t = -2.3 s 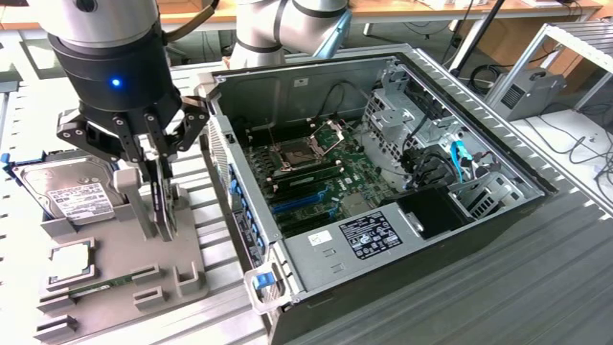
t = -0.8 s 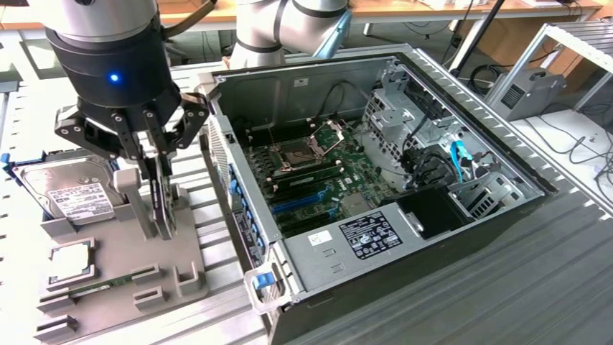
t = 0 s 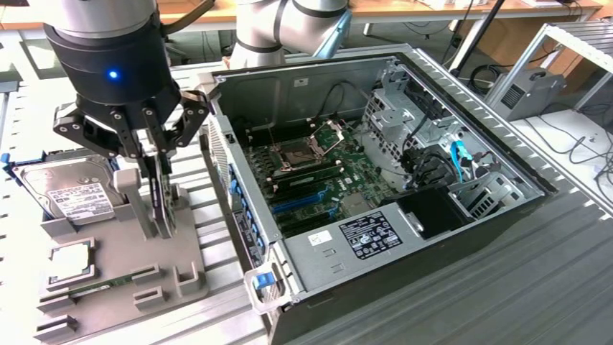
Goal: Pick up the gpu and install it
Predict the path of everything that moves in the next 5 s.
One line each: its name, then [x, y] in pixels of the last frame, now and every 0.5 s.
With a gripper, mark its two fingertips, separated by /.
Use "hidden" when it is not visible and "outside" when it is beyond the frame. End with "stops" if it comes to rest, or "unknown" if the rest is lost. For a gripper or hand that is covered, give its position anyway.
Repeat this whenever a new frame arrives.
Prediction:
graphics card: [161, 189] [160, 188] [159, 187] [159, 185] [158, 184] [158, 183] [157, 181] [157, 180] [156, 178] stops
gripper: [166, 170]/[150, 173] [165, 169]/[150, 172] [165, 168]/[150, 170] [165, 166]/[149, 169] [164, 165]/[149, 168] [164, 164]/[148, 166] [163, 162]/[148, 165] [163, 161]/[147, 163] [162, 159]/[147, 162] stops

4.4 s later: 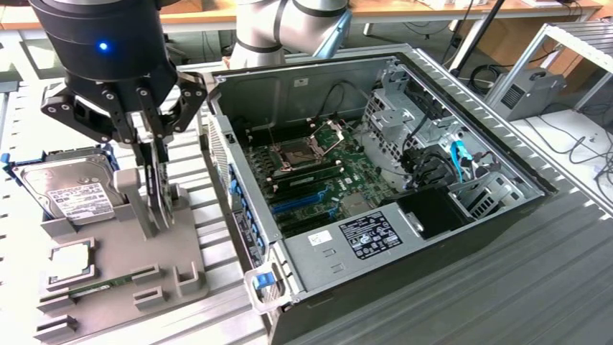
graphics card: [156, 176] [156, 174] [155, 172] [155, 171] [154, 169] [153, 168] [153, 166] [152, 164] stops
gripper: [162, 157]/[146, 160] [161, 155]/[145, 158] [161, 154]/[145, 156] [161, 152]/[144, 155] [160, 150]/[144, 153] [159, 148]/[143, 151] [159, 147]/[143, 149] [159, 145]/[142, 148] stops

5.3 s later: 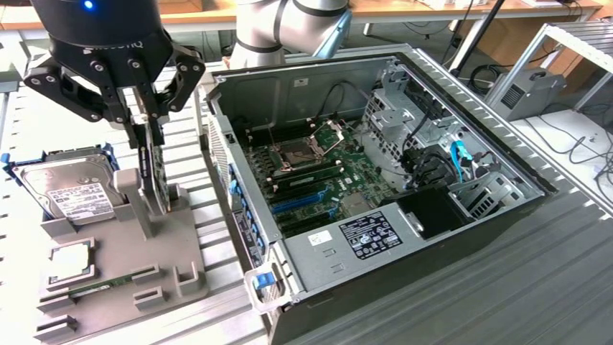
graphics card: [150, 159] [150, 159] [152, 159] [157, 158] [162, 157] [167, 156] [172, 155] [180, 153] [187, 152] [195, 150] [204, 149]
gripper: [157, 140]/[140, 143] [157, 140]/[140, 142] [157, 140]/[140, 142] [159, 140]/[142, 142] [164, 139]/[147, 141] [170, 137]/[154, 140] [177, 136]/[161, 139] [185, 135]/[169, 137] [192, 133]/[176, 136] [199, 132]/[183, 135] [208, 130]/[192, 133]

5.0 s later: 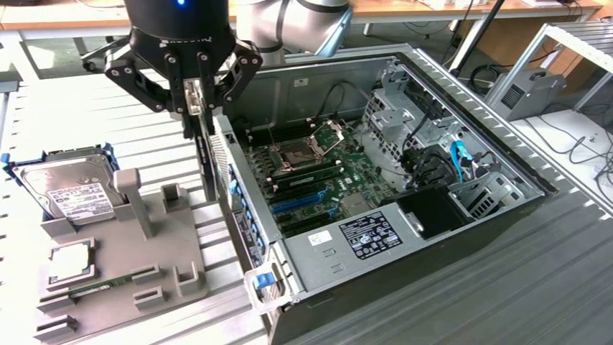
graphics card: [204, 149] [213, 147] [222, 146] [230, 144] [236, 143] [242, 142] [247, 141] [252, 140] [257, 139] [262, 138] [267, 138]
gripper: [208, 130]/[192, 133] [214, 129]/[199, 131] [225, 127]/[210, 129] [232, 126]/[217, 128] [238, 125]/[223, 127] [243, 124]/[229, 126] [248, 123]/[233, 125] [253, 123]/[239, 125] [257, 122]/[243, 124] [262, 121]/[248, 123] [267, 121]/[254, 123]

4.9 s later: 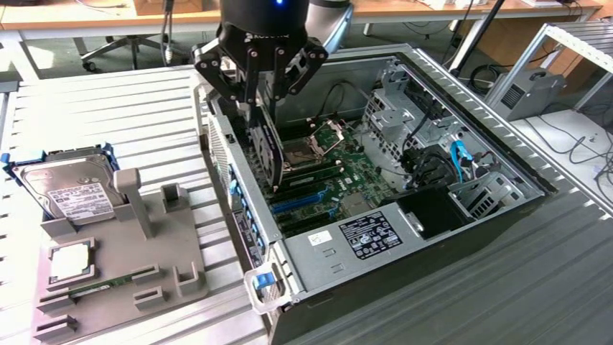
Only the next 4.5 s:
graphics card: [266, 138] [271, 137] [277, 136] [281, 136] [285, 135] [289, 135] [293, 134] [297, 134] [303, 134] [309, 135]
gripper: [266, 121]/[252, 123] [272, 120]/[258, 122] [277, 119]/[264, 121] [281, 119]/[268, 121] [284, 119]/[271, 121] [288, 119]/[275, 121] [292, 119]/[279, 120] [296, 118]/[283, 120] [301, 119]/[289, 120] [306, 119]/[294, 121]

